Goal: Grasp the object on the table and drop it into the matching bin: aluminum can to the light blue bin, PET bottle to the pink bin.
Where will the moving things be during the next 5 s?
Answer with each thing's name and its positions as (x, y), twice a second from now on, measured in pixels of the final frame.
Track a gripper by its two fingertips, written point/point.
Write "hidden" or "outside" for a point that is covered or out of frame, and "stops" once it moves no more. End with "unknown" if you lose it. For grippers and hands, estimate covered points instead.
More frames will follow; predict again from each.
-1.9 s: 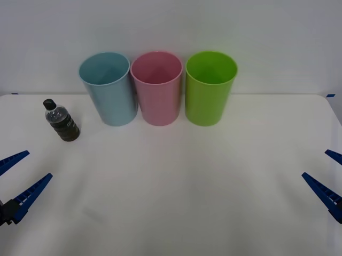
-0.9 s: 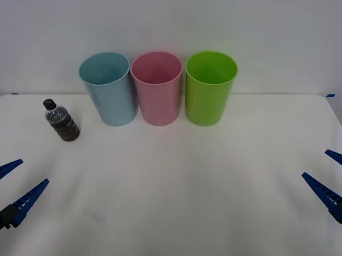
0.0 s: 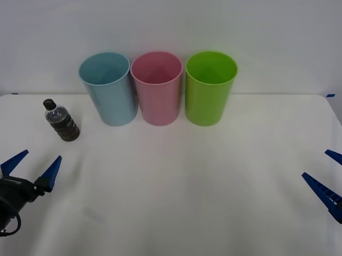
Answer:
PET bottle with dark drink: (63, 121) (63, 121) (63, 121) (63, 121) (63, 121) (63, 121) (63, 121) (63, 120) (63, 120) (58, 123) (41, 118)
robot's left gripper: (59, 158)/(28, 153) (69, 151)/(38, 150) (78, 143)/(49, 142) (78, 131)/(50, 132) (80, 121)/(51, 123) (81, 115)/(53, 117) (76, 115)/(57, 116) (70, 115)/(62, 115) (72, 116)/(65, 116) (70, 118)/(63, 117) (53, 112)/(45, 111)

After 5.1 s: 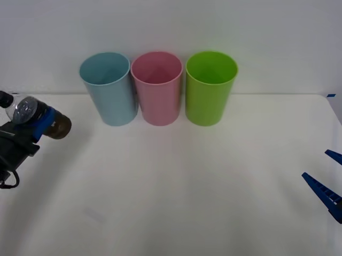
PET bottle with dark drink: (35, 116) (54, 84) (107, 48) (133, 28) (147, 25) (151, 24) hidden hidden hidden hidden hidden
robot's left gripper: (49, 107)/(42, 106) (70, 76)/(62, 75) (125, 40)/(117, 39) (144, 22)/(136, 22) (159, 21)/(151, 21) (164, 20)/(149, 19) (173, 21)/(141, 19) (170, 25)/(140, 22) (165, 39)/(135, 35) (124, 59)/(96, 54) (87, 95)/(61, 87)

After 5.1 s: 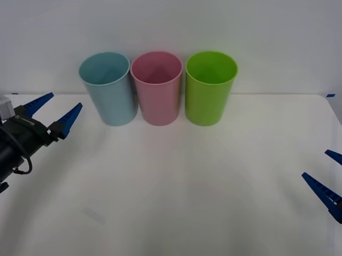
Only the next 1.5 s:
robot's left gripper: (81, 104)/(54, 95) (62, 140)/(39, 124) (40, 162)/(19, 143) (25, 168)/(2, 147)

